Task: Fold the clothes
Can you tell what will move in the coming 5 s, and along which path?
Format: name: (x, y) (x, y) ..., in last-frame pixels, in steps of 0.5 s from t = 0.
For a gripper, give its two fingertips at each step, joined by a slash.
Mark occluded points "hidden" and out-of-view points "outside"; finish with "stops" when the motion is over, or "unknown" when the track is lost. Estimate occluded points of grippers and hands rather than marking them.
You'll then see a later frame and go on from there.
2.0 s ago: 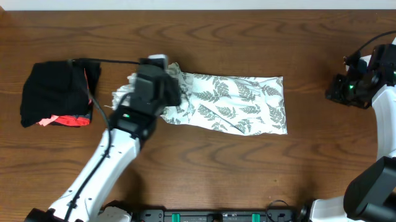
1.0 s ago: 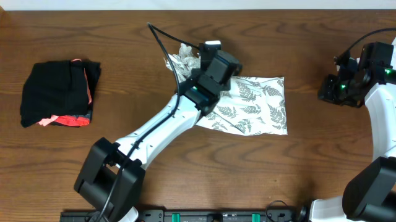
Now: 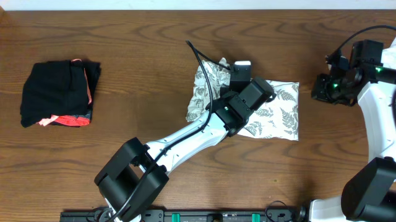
white fern-print dress: (243, 104) (250, 102) (250, 102) (250, 102) (250, 102) (250, 102) (250, 102) (250, 102) (254, 103) (262, 105) (263, 105)
robot's left gripper: (246, 86)/(247, 86) (276, 83)/(291, 87) (219, 58)/(235, 59) (165, 60)/(179, 59) (167, 64)/(180, 63) stops
robot's right gripper: (312, 92)/(312, 92) (313, 93)/(313, 93) (312, 94)/(312, 94) (262, 81)/(269, 81) (235, 96)/(241, 96) (236, 96)/(243, 97) (252, 84)/(260, 87) (249, 86)/(249, 86) (263, 91)/(263, 91) (286, 111)/(286, 111) (290, 125)/(294, 126)

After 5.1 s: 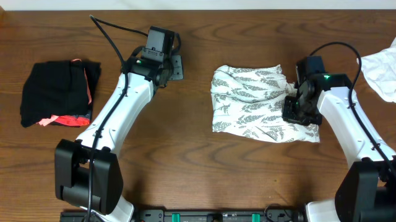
white fern-print dress: (263, 105) (263, 105) (263, 105) (266, 106) (275, 109) (282, 111) stops
robot's left gripper: (167, 64)/(180, 64) (169, 65)/(183, 65) (169, 66)/(183, 65) (169, 66)/(183, 65) (169, 66)/(183, 66) (169, 66)/(183, 65) (173, 69)/(187, 69) (220, 87)/(234, 91) (247, 98)/(259, 104) (254, 107)/(266, 114) (251, 112)/(263, 119)
robot's right gripper: (291, 120)/(293, 120) (279, 99)/(289, 100) (273, 103)/(288, 105) (273, 111)/(273, 111) (287, 97)/(287, 97) (308, 113)/(308, 113) (307, 124)/(308, 124) (303, 134)/(307, 135) (303, 133)/(306, 134) (302, 133)/(305, 134) (295, 133)/(308, 137)

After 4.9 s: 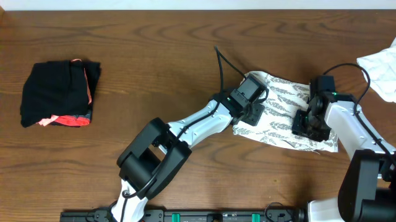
white fern-print dress: (284, 112) (283, 112) (265, 106) (246, 100) (239, 98) (238, 97) (238, 97) (238, 97) (231, 93) (210, 91) (195, 96)
robot's left gripper: (252, 110)/(264, 117) (248, 114)/(260, 120) (228, 106)/(240, 109) (205, 103)/(216, 103) (190, 82)/(208, 85) (233, 85)/(246, 100) (253, 93)/(268, 113) (254, 98)/(271, 116) (247, 88)/(250, 90) (145, 64)/(147, 64) (105, 88)/(118, 80)
robot's right gripper: (296, 132)/(308, 135) (308, 109)/(328, 117) (329, 115)/(342, 122) (314, 120)/(326, 127) (311, 119)/(324, 126) stops

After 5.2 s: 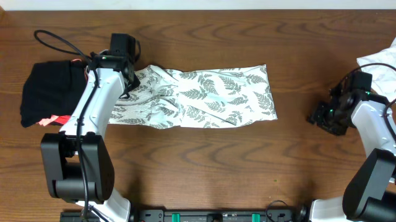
white fern-print dress: (191, 99) (191, 99) (191, 99) (206, 98) (248, 95) (270, 94) (271, 94) (270, 94) (268, 99) (264, 100) (262, 99)
robot's left gripper: (109, 88)/(123, 81) (114, 85)/(130, 78) (122, 88)/(137, 83) (122, 90)/(138, 84) (122, 90)/(138, 84) (144, 82)/(160, 78) (195, 71)/(210, 74) (204, 86)/(218, 89) (195, 107)/(208, 108) (191, 113)/(209, 113) (182, 89)/(202, 89)
robot's right gripper: (308, 118)/(321, 125) (273, 97)/(282, 98) (236, 98)/(246, 96) (265, 99)/(275, 101) (312, 105)/(325, 111) (330, 108)/(343, 116) (330, 107)/(343, 115) (329, 106)/(343, 113) (327, 105)/(342, 112) (322, 102)/(339, 109) (294, 62)/(327, 60)

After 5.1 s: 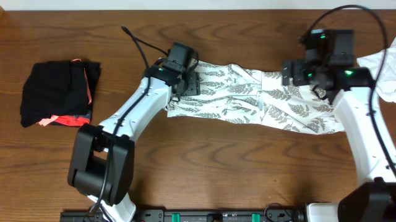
white fern-print dress: (261, 98) (261, 98) (261, 98) (261, 98) (261, 98) (263, 98) (264, 97) (269, 98) (282, 99) (288, 100) (288, 100)
robot's left gripper: (178, 85)/(197, 85) (172, 84)/(191, 83) (169, 84)/(189, 82) (169, 84)/(189, 82) (169, 84)/(189, 82) (169, 84)/(189, 82) (169, 84)/(189, 82) (169, 84)/(189, 82) (169, 87)/(188, 85) (173, 90)/(192, 88) (174, 92)/(196, 82)
robot's right gripper: (279, 70)/(310, 66) (253, 99)/(281, 93) (256, 106)/(284, 102) (263, 103)/(283, 102) (262, 105)/(284, 104) (273, 106)/(273, 106) (278, 94)/(278, 94) (332, 90)/(332, 90) outside outside outside

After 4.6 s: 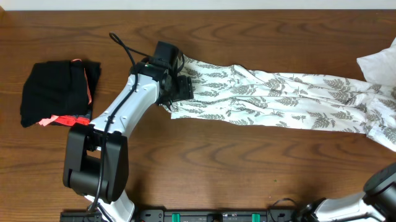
white fern-print dress: (288, 100) (288, 100) (288, 100) (288, 99) (290, 99) (266, 103) (248, 106) stops
robot's left gripper: (174, 95)/(193, 92) (173, 92)/(195, 82) (172, 89)/(192, 80) (196, 83)/(207, 79) (190, 86)/(191, 86) (147, 77)/(148, 76) (113, 80)/(113, 80) (116, 91)/(127, 81) (111, 104)/(127, 92) (107, 98)/(126, 86) (118, 93)/(137, 83)
robot's right gripper: outside outside outside outside outside outside (394, 103)/(394, 103) stops

